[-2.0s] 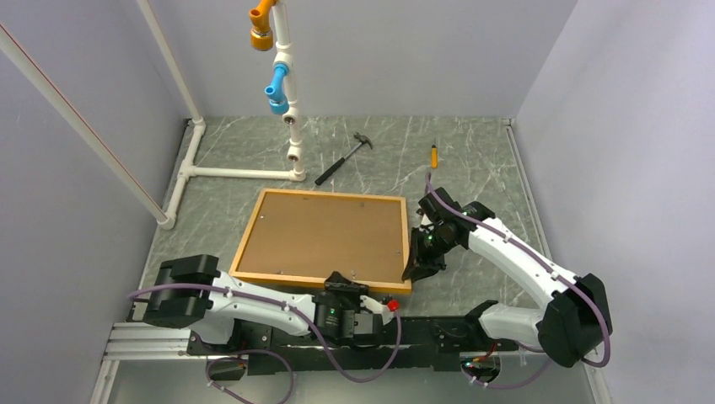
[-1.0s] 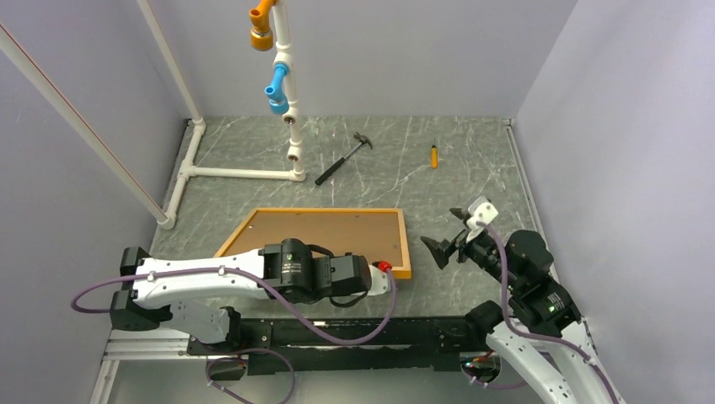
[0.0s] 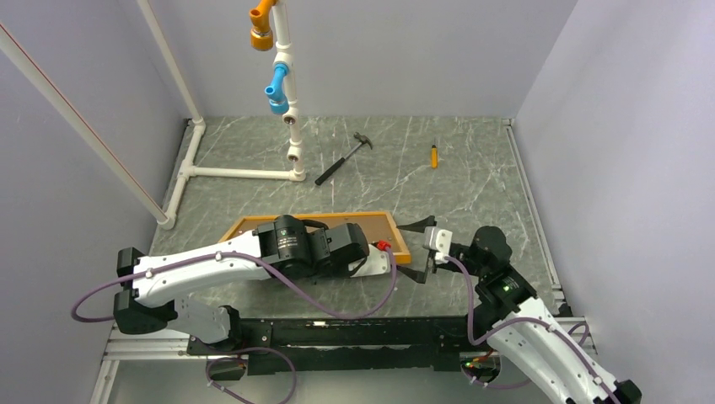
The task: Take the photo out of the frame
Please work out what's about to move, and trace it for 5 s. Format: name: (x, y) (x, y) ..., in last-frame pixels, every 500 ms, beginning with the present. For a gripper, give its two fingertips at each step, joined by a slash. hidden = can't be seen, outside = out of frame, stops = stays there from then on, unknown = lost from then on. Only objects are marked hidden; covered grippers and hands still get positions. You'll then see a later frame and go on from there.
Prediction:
orange wooden picture frame: (309, 238) (308, 237) (306, 237) (301, 237) (293, 230) (285, 212) (281, 209) (278, 205) (284, 237) (286, 253) (286, 251)
glossy sunset photo: hidden hidden hidden hidden hidden (285, 214) (281, 210) (278, 206) (284, 237) (286, 253) (286, 251)
robot's left gripper: (327, 258)/(328, 267) (325, 257)/(326, 267) (326, 256)/(327, 266) (322, 252)/(324, 262) (312, 193)/(331, 225) (277, 173)/(305, 203) (282, 178)/(311, 206) (283, 181)/(312, 208) (286, 185)/(314, 212) (287, 189)/(315, 215) (284, 192)/(312, 218)
robot's right gripper: (388, 263)/(395, 228) (369, 265)/(374, 236) (374, 263)/(383, 231) (374, 241)/(376, 233) (368, 237)/(370, 227) (363, 219)/(363, 210) (356, 213)/(355, 205) (351, 200)/(350, 194) (353, 213)/(352, 210) (353, 226)/(354, 226) (349, 221)/(351, 222)

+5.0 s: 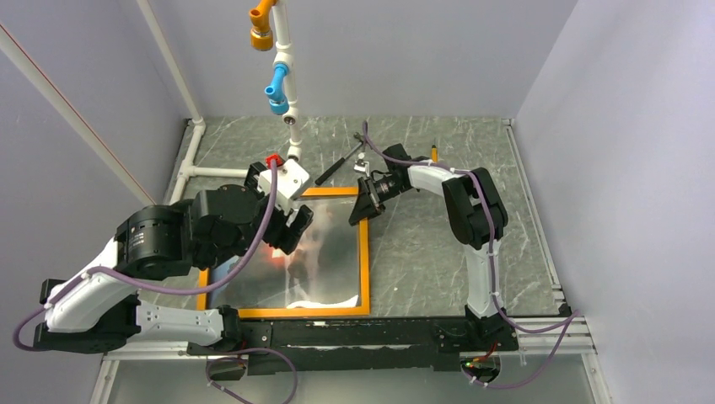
orange wooden picture frame: (286, 251) (289, 250) (289, 250) (289, 250) (290, 248) (290, 247) (291, 246) (304, 244) stops
glossy sunset photo: (286, 251) (289, 250) (289, 250) (289, 250) (290, 248) (290, 247) (291, 246) (304, 244) stops
robot's left gripper: (284, 193)/(312, 219) (288, 199)/(315, 224) (285, 223)/(315, 242) (282, 226)/(313, 243) (277, 224)/(308, 241) (267, 223)/(299, 238) (261, 222)/(294, 234) (281, 238)/(311, 248) (286, 241)/(315, 249) (331, 252)/(348, 256) (304, 230)/(323, 226)
robot's right gripper: (350, 221)/(352, 222) (361, 199)/(383, 195) (363, 246)/(392, 242) (358, 245)/(373, 243) (363, 238)/(369, 237) (357, 229)/(364, 227) (365, 225)/(371, 224) (374, 224)/(381, 224) (371, 228)/(378, 227) (374, 234)/(380, 234) (372, 234)/(378, 233)

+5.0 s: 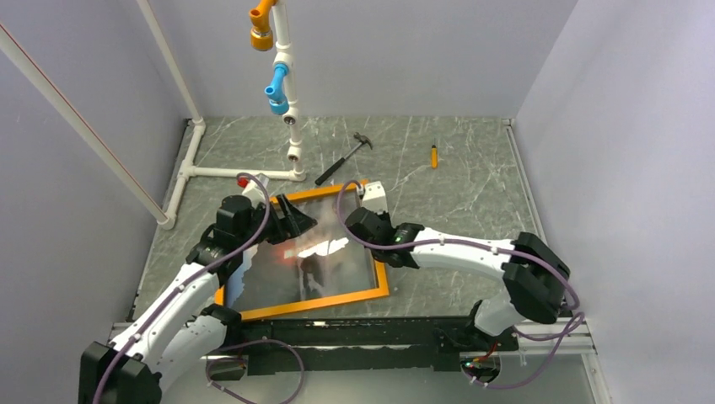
orange wooden picture frame: (301, 248) (299, 246) (305, 253) (306, 253) (307, 249) (313, 241) (326, 240) (341, 242) (359, 243) (396, 236) (418, 237)
robot's left gripper: (298, 227)/(316, 222) (304, 231)/(319, 223) (322, 245)/(340, 242) (341, 257)/(357, 256) (330, 244)/(349, 244) (275, 233)/(302, 228) (246, 239)/(278, 230) (259, 252)/(287, 240) (288, 255)/(295, 252) (325, 259)/(332, 257) (337, 247)/(344, 246)
robot's right gripper: (371, 228)/(377, 226) (369, 224)/(375, 222) (368, 237)/(388, 234) (378, 250)/(388, 249) (378, 242)/(382, 241) (384, 236)/(388, 236) (399, 235)/(404, 235) (413, 237)/(418, 237) (423, 236)/(438, 237) (448, 205)/(483, 211) (477, 212)/(511, 225)

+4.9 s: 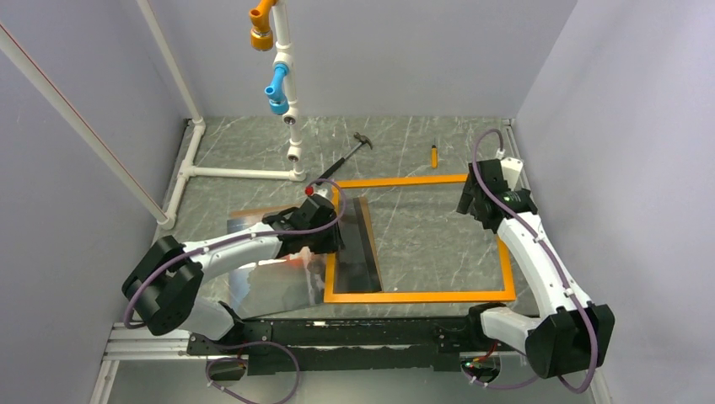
orange wooden picture frame: (418, 238) (415, 236) (420, 225) (457, 230) (463, 233) (466, 240) stops
robot's left gripper: (337, 247)/(344, 246) (334, 241)/(341, 241) (339, 238)/(347, 237) (384, 243)/(391, 241) (387, 246)/(394, 244) (378, 244)/(406, 240) (302, 229)/(331, 225) (221, 250)/(249, 231) (203, 255)/(228, 234) (220, 250)/(242, 231) (225, 249)/(246, 230)
robot's right gripper: (473, 209)/(508, 221) (478, 217)/(512, 231) (434, 202)/(469, 208) (450, 186)/(486, 197) (449, 194)/(484, 204) (433, 203)/(467, 210) (394, 221)/(417, 222) (349, 240)/(372, 237) (355, 238)/(380, 233) stops

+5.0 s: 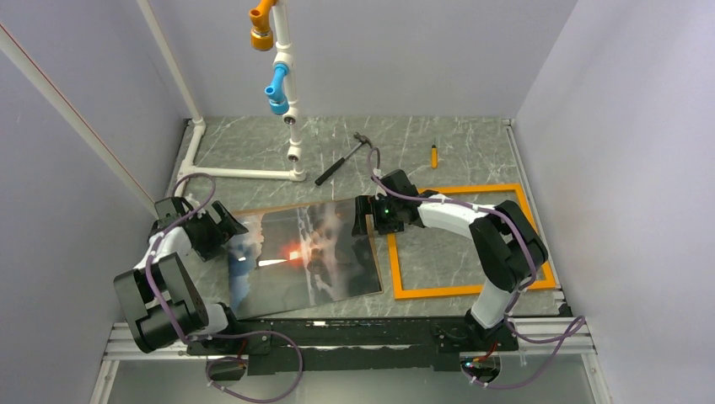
robot's left gripper: (225, 249)/(246, 230) (229, 247)/(248, 227) (222, 244)/(244, 223) (227, 235)/(247, 215) (220, 225)/(242, 204) (230, 231)/(257, 216) (237, 245)/(266, 232) (238, 246)/(267, 233) (254, 244)/(282, 233) (278, 250)/(306, 243) (277, 251)/(305, 245)
robot's right gripper: (354, 234)/(379, 232) (348, 232)/(373, 231) (348, 231)/(373, 230) (349, 229)/(376, 227) (350, 227)/(376, 226) (353, 237)/(379, 236) (350, 237)/(375, 237) (349, 233)/(373, 234) (354, 255)/(380, 254) (366, 300)/(390, 298) (362, 300)/(386, 301)

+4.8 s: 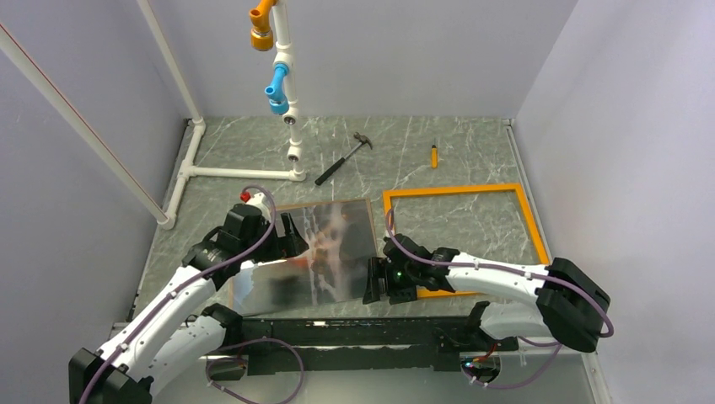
robot's left gripper: (279, 251)/(307, 245) (275, 251)/(304, 245) (275, 251)/(304, 245) (279, 263)/(307, 256) (276, 273)/(303, 263) stops
robot's right gripper: (364, 301)/(389, 301) (358, 299)/(383, 300) (351, 293)/(376, 292) (362, 292)/(388, 290) (360, 289)/(385, 287) (359, 285)/(382, 284) (368, 284)/(383, 285) (372, 281)/(378, 283) stops

